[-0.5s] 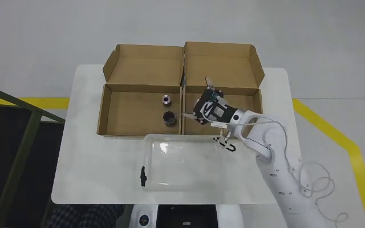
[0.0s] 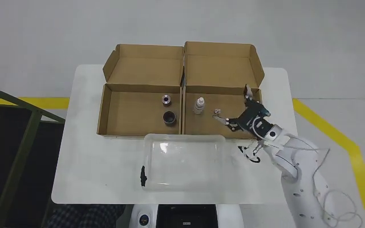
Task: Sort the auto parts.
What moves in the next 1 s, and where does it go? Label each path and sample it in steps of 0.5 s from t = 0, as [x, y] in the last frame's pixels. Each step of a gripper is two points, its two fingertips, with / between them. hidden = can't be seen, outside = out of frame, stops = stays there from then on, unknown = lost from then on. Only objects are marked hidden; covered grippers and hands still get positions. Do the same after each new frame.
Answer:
robot's right gripper: [212, 117]/[242, 86] [245, 124]/[282, 100] [260, 131]/[300, 109]

